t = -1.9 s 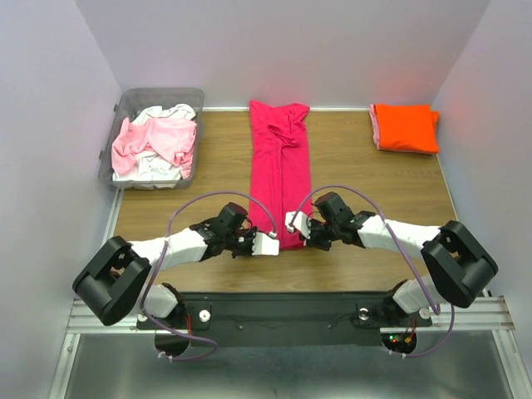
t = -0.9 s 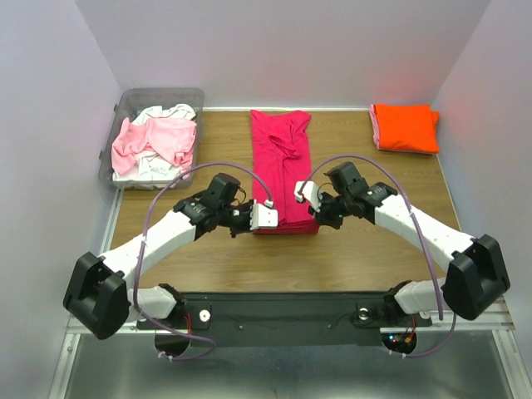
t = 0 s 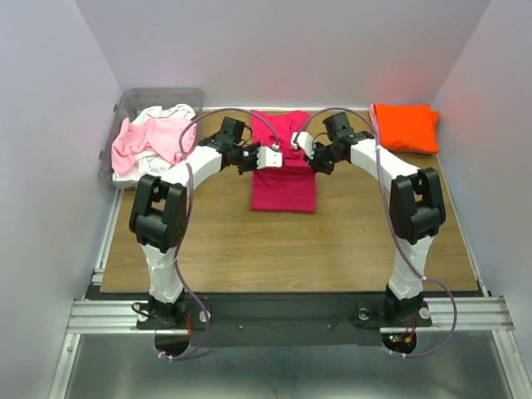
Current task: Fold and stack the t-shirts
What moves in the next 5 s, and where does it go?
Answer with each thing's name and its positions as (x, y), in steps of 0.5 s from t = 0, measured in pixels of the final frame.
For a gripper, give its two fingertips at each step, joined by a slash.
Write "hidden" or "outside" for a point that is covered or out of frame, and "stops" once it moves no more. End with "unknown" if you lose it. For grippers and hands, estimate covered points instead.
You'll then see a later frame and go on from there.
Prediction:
magenta t-shirt: (283, 162) (281, 160) (281, 160) (281, 160) (281, 160) (281, 157) (284, 170) (291, 215) (293, 233) (292, 226) (292, 232)
robot's left gripper: (262, 165)/(262, 165) (258, 160)/(258, 161) (242, 154)/(245, 165) (251, 199)/(252, 211) (253, 199)/(253, 208) (255, 195)/(255, 195) (257, 195)/(257, 195) (258, 247)/(258, 247) (264, 227)/(264, 227) (267, 193)/(267, 193) (263, 213)/(263, 213)
robot's right gripper: (313, 170)/(313, 170) (309, 168)/(309, 167) (317, 167)/(322, 156) (305, 214)/(307, 205) (304, 209)/(305, 205) (308, 200)/(308, 200) (316, 191)/(316, 191) (327, 243)/(327, 243) (328, 234)/(328, 234) (325, 210)/(325, 210) (322, 212)/(322, 212)

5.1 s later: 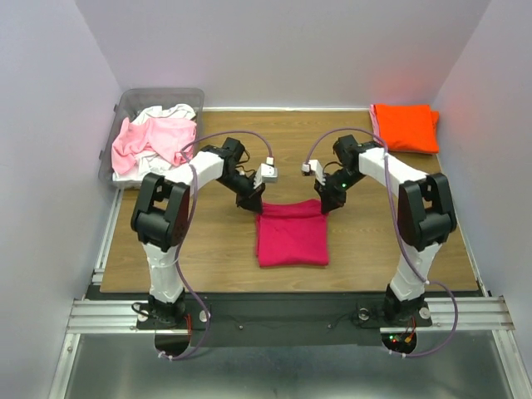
magenta t-shirt: (292, 234) (288, 222) (300, 212) (300, 212) (300, 212) (302, 209) (301, 208) (299, 199) stops
robot's left gripper: (263, 212)/(263, 212) (257, 195)/(258, 199) (252, 170)/(255, 178) (284, 189)/(286, 191) (274, 182)/(276, 182) (279, 168)/(281, 170) (288, 210)/(290, 211) (282, 194)/(284, 195) (291, 220)/(293, 220) (280, 206)/(283, 209) (316, 214)/(319, 228)
robot's right gripper: (323, 213)/(323, 213) (316, 205)/(317, 203) (324, 178)/(331, 170) (311, 189)/(312, 189) (304, 188)/(305, 188) (310, 162)/(313, 164) (311, 209)/(313, 211) (310, 192)/(312, 194) (307, 227)/(308, 228) (316, 203)/(320, 203) (353, 189)/(365, 196)

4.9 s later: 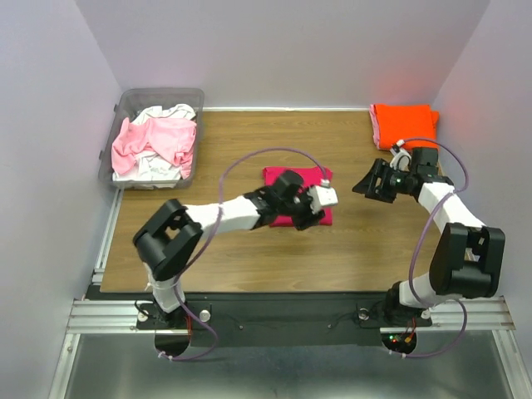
magenta t-shirt: (298, 196) (298, 196) (295, 191) (300, 193) (302, 194) (307, 187) (327, 154) (352, 127) (370, 120) (377, 112) (389, 103)
robot's left gripper: (315, 209)/(318, 222) (318, 213)/(319, 224) (319, 208)/(319, 209) (324, 207)/(324, 208) (326, 208)/(326, 208) (325, 195)/(327, 201) (290, 186)/(295, 194) (281, 196)/(286, 204) stops
robot's right gripper: (352, 189)/(364, 195) (350, 193)/(362, 201) (341, 197)/(350, 209) (320, 188)/(328, 200) (318, 178)/(322, 186) (319, 174)/(319, 174) (334, 140)/(334, 140) (359, 106)/(359, 106) (374, 97)/(374, 97) (379, 89)/(379, 89) (394, 79)/(394, 79)

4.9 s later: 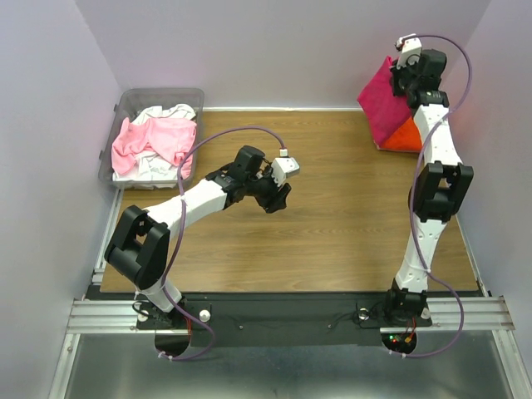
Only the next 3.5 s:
magenta t-shirt: (387, 102) (398, 105) (402, 114) (405, 117) (408, 122) stops
robot's left gripper: (279, 195)/(286, 206) (278, 197)/(285, 210) (279, 196)/(286, 209) (278, 196)/(286, 210) (278, 195)/(286, 209) (263, 181)/(277, 200) (227, 157)/(247, 173) (209, 188)/(231, 202)
robot's right gripper: (392, 79)/(392, 79) (408, 80)/(408, 80) (417, 91)/(417, 91) (423, 99)/(423, 99) (418, 105)/(438, 99) (411, 85)/(439, 78) (363, 132)/(386, 125) (354, 204)/(375, 200)

